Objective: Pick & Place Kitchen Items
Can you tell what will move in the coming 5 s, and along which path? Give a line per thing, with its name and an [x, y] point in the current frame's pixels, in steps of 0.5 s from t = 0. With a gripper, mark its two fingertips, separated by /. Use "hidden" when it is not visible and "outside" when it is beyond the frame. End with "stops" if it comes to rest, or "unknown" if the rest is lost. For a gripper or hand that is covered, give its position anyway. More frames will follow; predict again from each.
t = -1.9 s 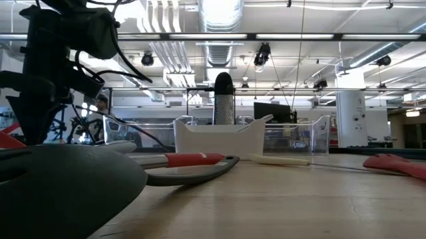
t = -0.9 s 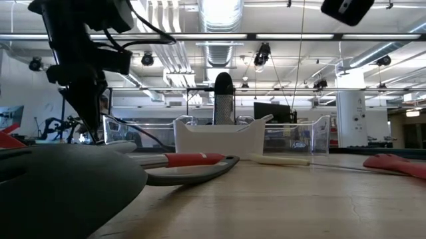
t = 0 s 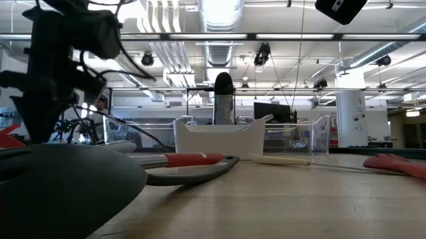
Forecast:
green plastic knife: hidden hidden hidden hidden [99, 105] [183, 78] [215, 96] [222, 107] [246, 48] [252, 20] [253, 19]
robot's left gripper: [43, 140]/[36, 141] [31, 159]/[24, 161] [31, 161]/[29, 161] [43, 150]/[42, 150] [112, 106]/[111, 106] [195, 64]/[194, 65] [217, 100]/[217, 100] [226, 101]/[226, 101] [250, 29]/[249, 28] outside outside
robot's right gripper: outside outside outside outside outside outside outside outside [296, 31]/[297, 31] [278, 7]/[280, 13] [251, 11]/[255, 17]

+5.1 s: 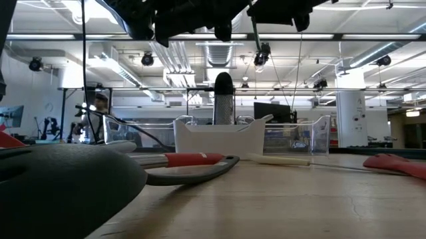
green plastic knife: [254, 19] [256, 19] [286, 18] [271, 53] [255, 82] [244, 103] [252, 116] [250, 117] [244, 126] stops
robot's left gripper: outside outside [226, 36]/[223, 25] [188, 48]/[190, 39] [178, 43]/[179, 34] [178, 45]/[179, 36] [178, 45]/[179, 36] [178, 45]/[179, 36] [178, 46]/[179, 36] [177, 46]/[179, 37] [173, 56]/[174, 46]
robot's right gripper: [246, 14]/[250, 20] [246, 13]/[246, 14] [279, 25]/[280, 25] [268, 57]/[268, 57] [273, 86]/[273, 86] [249, 109]/[249, 109] [263, 121]/[264, 121] [255, 116]/[256, 116] [252, 103]/[254, 104] [261, 34]/[262, 36] [299, 16]/[300, 16]

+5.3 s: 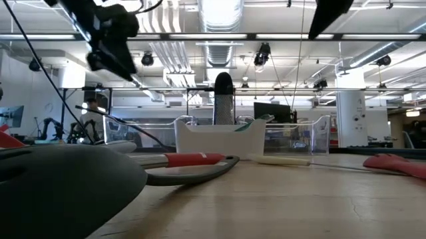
robot's left gripper: [129, 79]/[133, 72] [61, 107]/[69, 107] [22, 129]/[32, 134] [11, 141]/[20, 149] outside/[3, 165] outside outside [14, 159]/[15, 162] [85, 157]/[87, 158] [74, 161]/[75, 164] [90, 162]/[82, 167]
robot's right gripper: [311, 39]/[311, 39] [313, 50]/[313, 51] [311, 50]/[311, 50] [311, 49]/[311, 50] [312, 49]/[312, 50] [317, 52]/[317, 53] stops

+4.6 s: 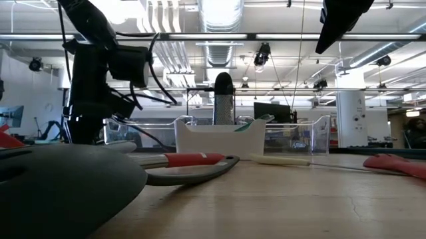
orange basting brush with clear handle: hidden hidden hidden hidden hidden hidden [71, 140] [93, 127] [155, 92] [210, 40] [225, 36]
robot's left gripper: [73, 163]/[74, 166] [93, 162]/[84, 167] [108, 159]/[93, 168] [95, 170]/[78, 176] [86, 173]/[72, 176] [80, 174]/[79, 174] [96, 151]/[95, 152] [124, 120]/[124, 121] [179, 65]/[179, 65] [213, 1]/[214, 0] outside
robot's right gripper: [318, 52]/[318, 53] [318, 52]/[317, 53] [317, 52]/[317, 52] [317, 52]/[317, 52] [317, 51]/[317, 52] [317, 51]/[317, 52] [316, 51]/[316, 52] [315, 51]/[314, 51] [268, 42]/[269, 43] [243, 37]/[246, 39] [237, 33]/[243, 38]

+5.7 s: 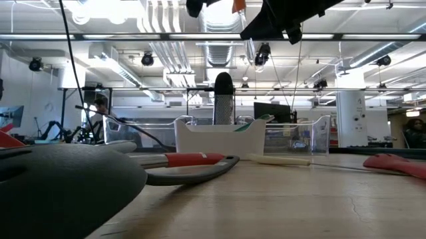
orange basting brush with clear handle: [245, 29] [263, 44] [280, 59] [284, 82] [278, 110] [280, 133] [281, 146] [282, 151] stops
robot's left gripper: outside [218, 28]/[232, 20] [215, 36]/[229, 28] [210, 46]/[223, 41] [208, 49]/[221, 45] [207, 51]/[219, 47] [207, 51]/[219, 47] [207, 51]/[219, 47] [208, 49]/[220, 45] [192, 51]/[201, 46] [150, 68]/[153, 57]
robot's right gripper: [241, 37]/[241, 37] [275, 39]/[276, 39] [295, 64]/[296, 64] [289, 91]/[289, 91] [286, 117]/[286, 117] [283, 137]/[283, 137] [284, 144]/[284, 144] [283, 144]/[285, 144] [282, 102]/[284, 102] [292, 53]/[293, 54] [326, 53]/[326, 56]

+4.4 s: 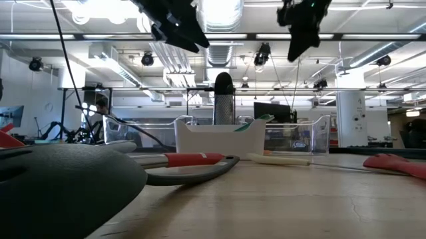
red plastic utensil: [401, 165] [401, 165] [401, 165] [401, 165] [401, 165] [401, 165] [401, 165] [401, 165] [402, 166] [406, 171] [410, 175]
robot's left gripper: [197, 50]/[206, 46] [162, 63]/[165, 53] [110, 79]/[113, 71] [76, 93]/[70, 90] [48, 120]/[38, 120] [63, 121]/[52, 117] [97, 114]/[87, 112] [106, 110]/[99, 108] stops
robot's right gripper: [289, 61]/[290, 62] [318, 49]/[318, 52] [346, 71]/[345, 73] [337, 64]/[336, 66] [331, 60]/[330, 62] [329, 59]/[328, 61] [364, 65]/[361, 68] [397, 118]/[378, 120] outside/[390, 157] outside/[406, 185] outside

